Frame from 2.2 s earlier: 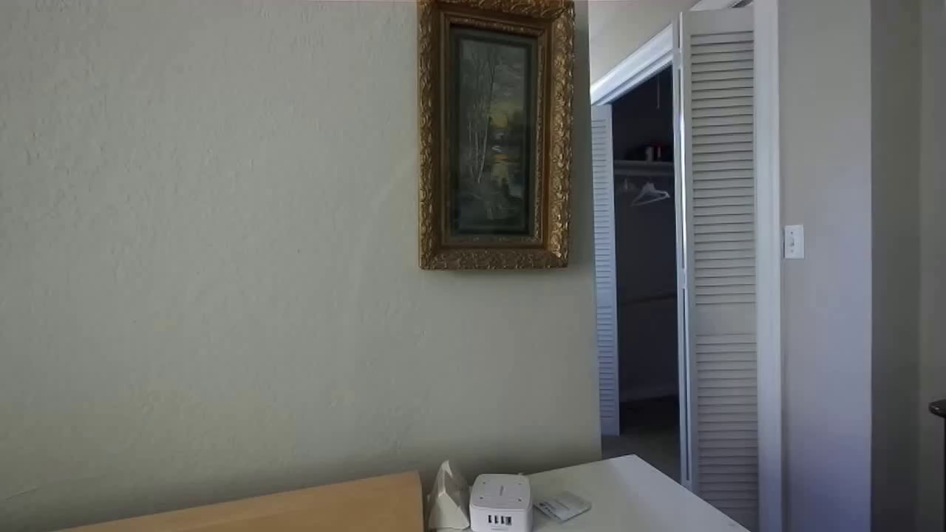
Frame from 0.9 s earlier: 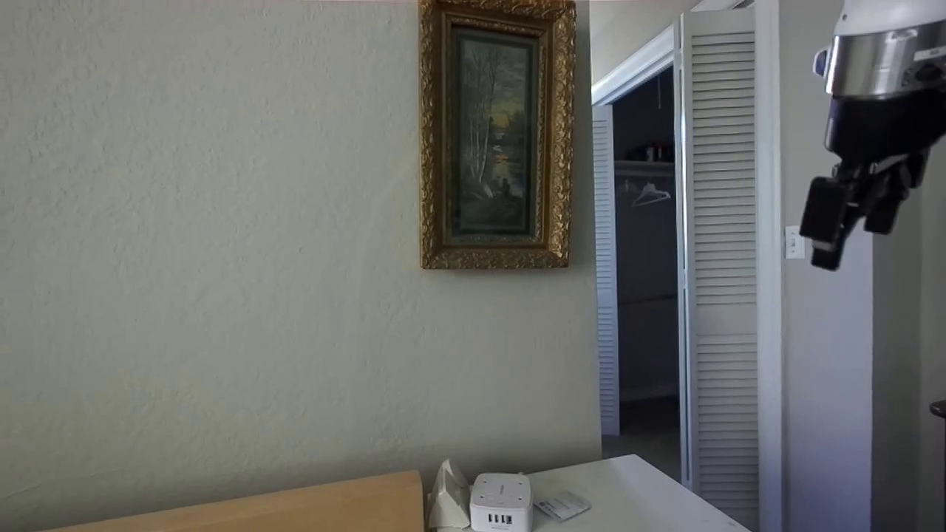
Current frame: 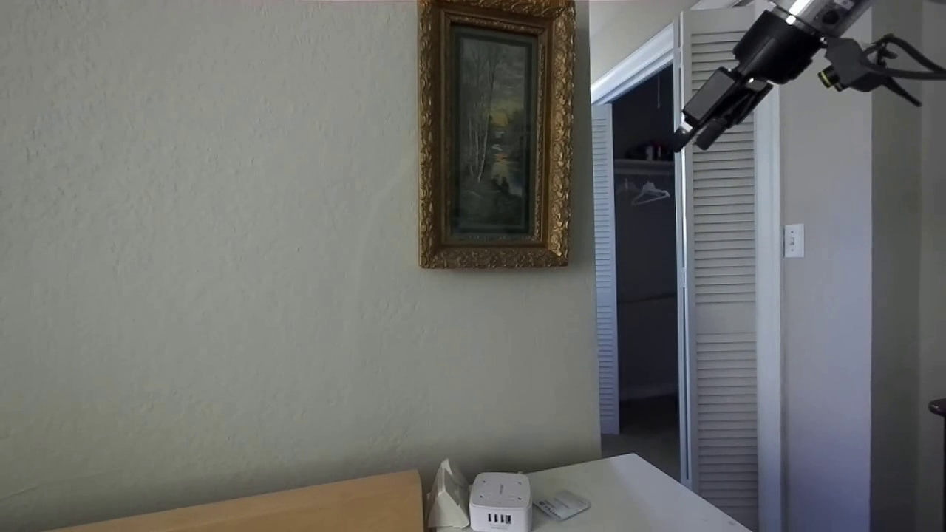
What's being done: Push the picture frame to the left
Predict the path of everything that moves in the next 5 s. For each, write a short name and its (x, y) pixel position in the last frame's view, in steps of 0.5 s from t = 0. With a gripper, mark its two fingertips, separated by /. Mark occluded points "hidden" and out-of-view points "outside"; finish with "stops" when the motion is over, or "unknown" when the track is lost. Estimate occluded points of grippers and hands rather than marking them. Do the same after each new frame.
gripper: (699, 148)/(673, 150) (671, 147)/(647, 140) (674, 156)/(649, 151) (676, 155)/(654, 150) (656, 153)/(633, 144) (640, 172)/(615, 162) (625, 178)/(603, 170) (619, 181)/(599, 174) (618, 181)/(597, 174) (611, 195)/(591, 188) (600, 200)/(581, 196)

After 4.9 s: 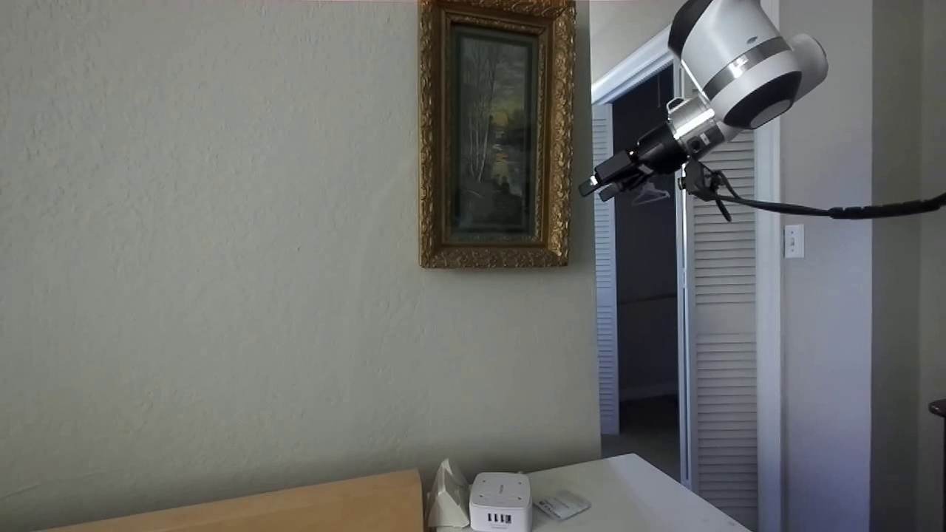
gripper: (602, 201)/(583, 196) (592, 205)/(573, 202) (579, 207)/(562, 203) (569, 209)/(553, 204) (564, 210)/(548, 205) (561, 211)/(546, 207) (553, 215)/(540, 211) (577, 216)/(556, 214) (607, 246)/(579, 247) (648, 248)/(613, 249) (709, 192)/(672, 177)

